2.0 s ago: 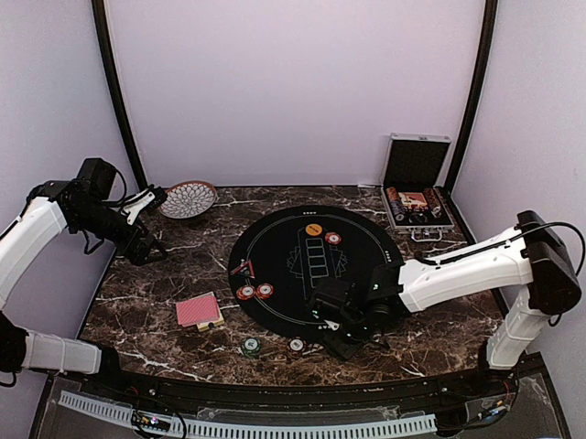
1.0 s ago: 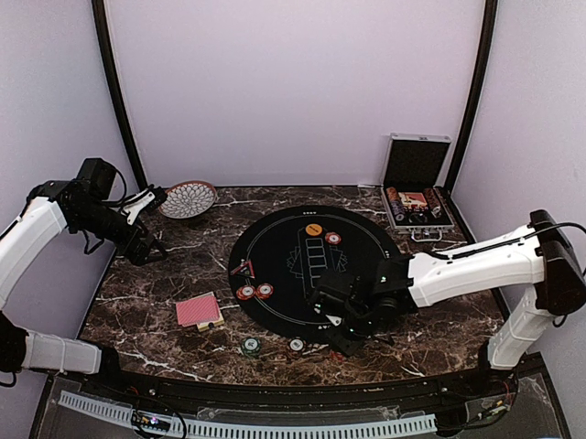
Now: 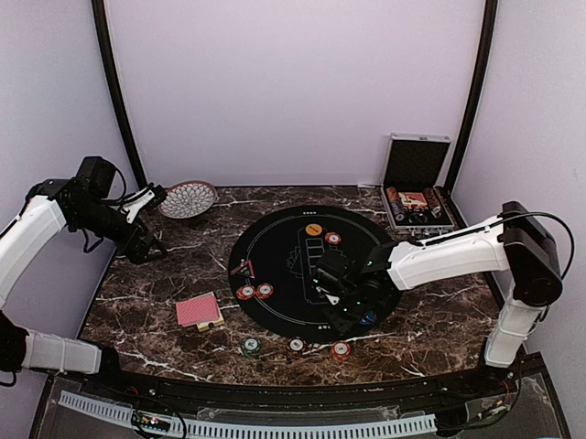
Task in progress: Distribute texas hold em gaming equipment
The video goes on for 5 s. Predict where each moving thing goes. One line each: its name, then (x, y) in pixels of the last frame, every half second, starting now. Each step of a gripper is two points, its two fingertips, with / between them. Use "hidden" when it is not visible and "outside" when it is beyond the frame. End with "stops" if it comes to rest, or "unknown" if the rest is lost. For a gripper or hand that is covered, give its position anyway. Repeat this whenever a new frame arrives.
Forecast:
robot's right gripper: (332, 324)/(344, 315) (334, 325)/(346, 316) (332, 323)/(347, 311) (292, 298)/(313, 281) (278, 331)/(301, 307) (281, 348)/(302, 323) (287, 358)/(306, 334) (289, 356)/(303, 338) (291, 353)/(299, 341) (290, 352)/(299, 340) (288, 342)/(298, 330)

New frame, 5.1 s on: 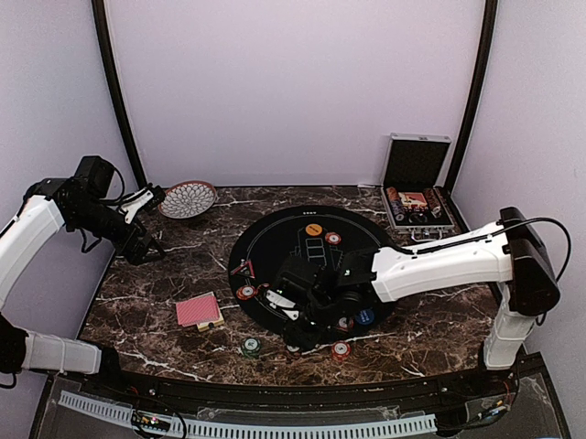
robot's right gripper: (288, 339)/(297, 327) (288, 255)/(300, 247) (295, 240)/(307, 235) (304, 244)/(315, 239) (303, 242)/(314, 238) (300, 241)/(314, 236) (298, 241)/(315, 235) (283, 264)/(308, 247) (288, 351)/(309, 324) (286, 363)/(302, 337) (287, 359)/(298, 340)

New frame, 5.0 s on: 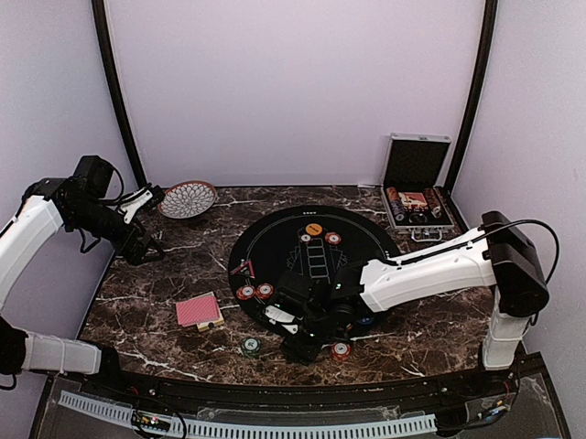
robot's right gripper: (287, 359)/(299, 340) (288, 355)/(296, 342) (287, 351)/(295, 338) (282, 344)/(295, 324) (281, 356)/(296, 330) (284, 358)/(295, 336) (284, 358)/(293, 341) (285, 354)/(292, 339) (281, 343)/(289, 329) (267, 313)/(277, 301) (264, 314)/(273, 304)

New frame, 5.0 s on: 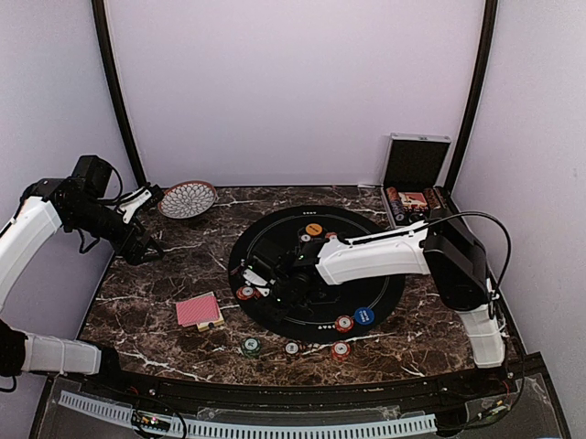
black poker chips: (291, 348) (291, 348) (291, 348) hidden hidden hidden hidden hidden hidden hidden (380, 299)
robot's right gripper: (263, 314)/(273, 304) (262, 314)/(276, 299) (262, 328)/(278, 304) (285, 359)/(300, 331) (286, 359)/(297, 336) (287, 355)/(294, 341) (286, 355)/(293, 341) (288, 332)/(297, 319) (360, 291)/(373, 284) (373, 297)/(386, 291) (367, 294)/(390, 284)

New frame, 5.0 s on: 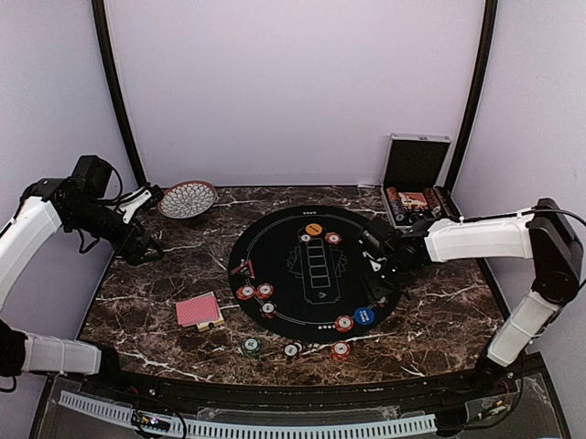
robot's right gripper: (367, 294)/(390, 284) (289, 312)/(315, 287) (252, 350)/(269, 321) (245, 361)/(257, 332) (246, 362)/(256, 337) (245, 356)/(252, 339) (245, 353)/(251, 339) (245, 334)/(252, 320) (289, 260)/(301, 252) (311, 252)/(323, 246) (312, 238)/(324, 234)

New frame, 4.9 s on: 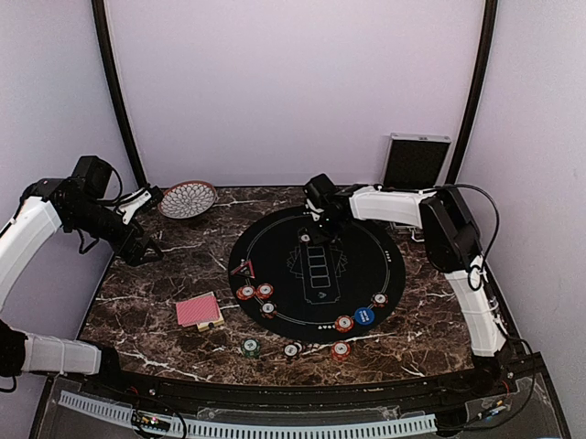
robot's right gripper: (313, 240)/(325, 235) (312, 238)/(323, 234) (314, 232)/(326, 227) (339, 232)/(351, 228) (342, 234)/(354, 231) (339, 237)/(360, 231) (312, 243)/(334, 232) (252, 338)/(269, 312) (241, 355)/(255, 328) (246, 363)/(257, 338) (245, 358)/(253, 340)

